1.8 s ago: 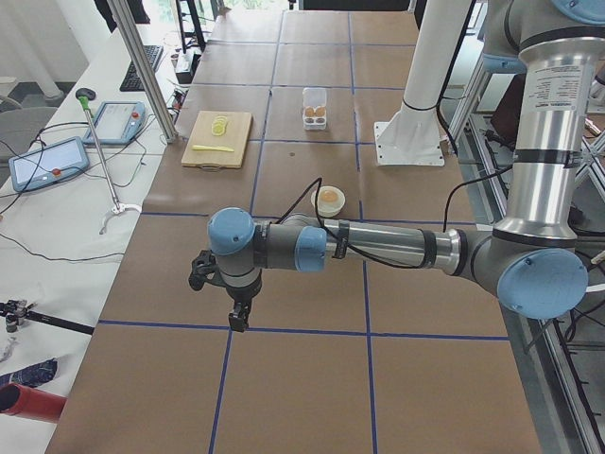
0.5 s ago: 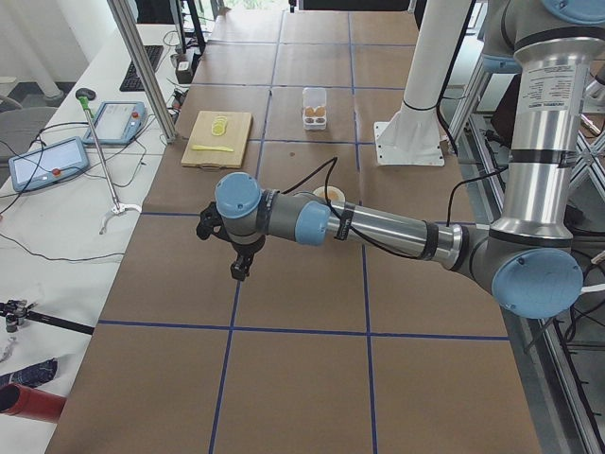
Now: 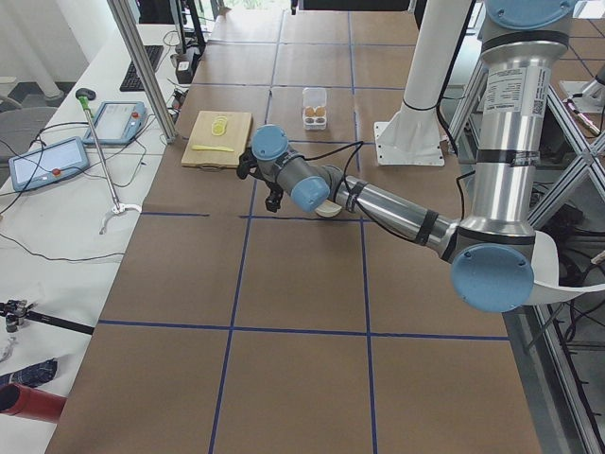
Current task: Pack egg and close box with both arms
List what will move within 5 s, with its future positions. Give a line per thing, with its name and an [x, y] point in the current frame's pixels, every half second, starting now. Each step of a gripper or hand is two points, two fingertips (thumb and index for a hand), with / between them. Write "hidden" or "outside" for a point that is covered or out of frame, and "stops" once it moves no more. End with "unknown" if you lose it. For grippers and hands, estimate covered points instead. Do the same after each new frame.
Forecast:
robot's left gripper: [274, 210]/[285, 185] [314, 192]/[316, 168] [321, 203]/[320, 180] [328, 203]/[326, 182] [330, 204]/[328, 186] [330, 205]/[329, 189] [331, 205]/[330, 189] [331, 205]/[330, 190] [332, 204]/[331, 191] [331, 202]/[330, 191] [330, 199]/[329, 187]

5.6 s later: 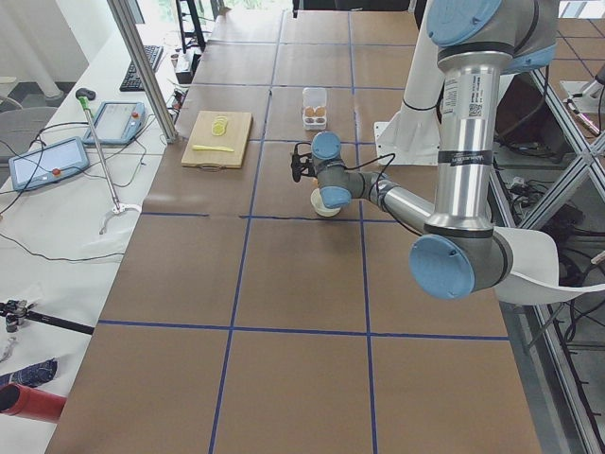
brown egg: [318, 182] [313, 151] [309, 122] [310, 115] [312, 108] [312, 108] [311, 110] [311, 111] [310, 112] [310, 113] hidden
robot's left gripper: [322, 188]/[321, 177] [312, 161]/[312, 149] [315, 129]/[316, 118] [319, 114]/[321, 104] [316, 113]/[317, 104] [315, 117]/[317, 108] [316, 118]/[317, 108] [317, 117]/[319, 108] [317, 121]/[321, 103] [317, 121]/[321, 102] [304, 132]/[310, 114]

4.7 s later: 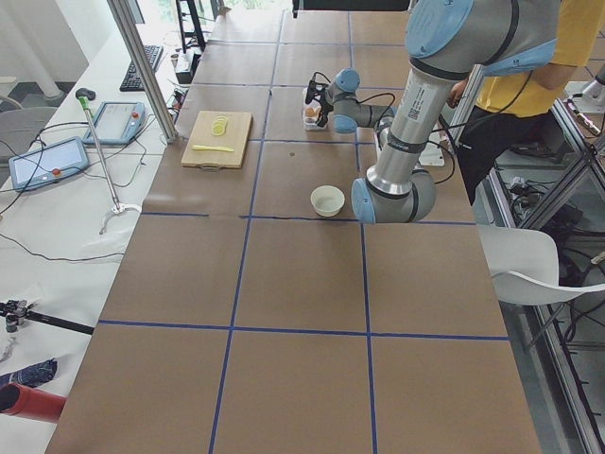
human hand: [451, 99]/[452, 106] outside outside outside [523, 174]/[516, 169] outside outside outside outside outside outside
robot's left gripper: [317, 124]/[321, 105] [294, 139]/[302, 121] [265, 173]/[280, 159] [241, 203]/[263, 191] [236, 209]/[259, 198] [237, 214]/[260, 202] [240, 235]/[262, 218] [242, 280]/[265, 259] [252, 318]/[272, 294] [251, 322]/[272, 297] [257, 332]/[276, 306]
robot's right gripper: [296, 20]/[296, 15] [295, 26]/[294, 21] [295, 53]/[297, 48] [307, 87]/[310, 83] [313, 109]/[317, 103] [313, 97]/[318, 91] [308, 83]/[313, 76] [298, 63]/[301, 55] [296, 43]/[296, 33] [300, 24]/[298, 17] [309, 19]/[307, 12]

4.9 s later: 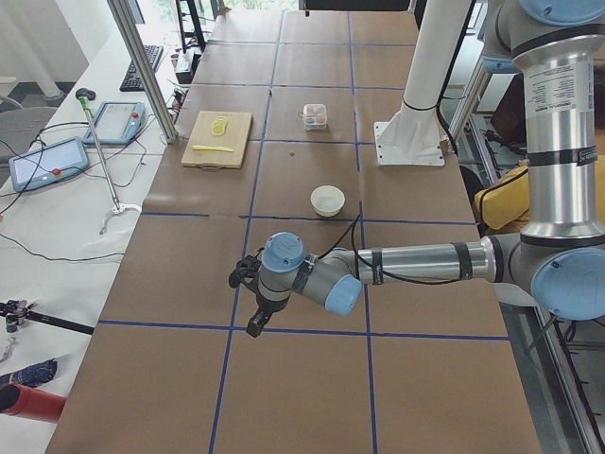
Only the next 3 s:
robot's left gripper: [257, 331]/[276, 305] [259, 334]/[278, 308] [255, 339]/[272, 311] [252, 328]/[265, 296] [254, 334]/[266, 301] stops

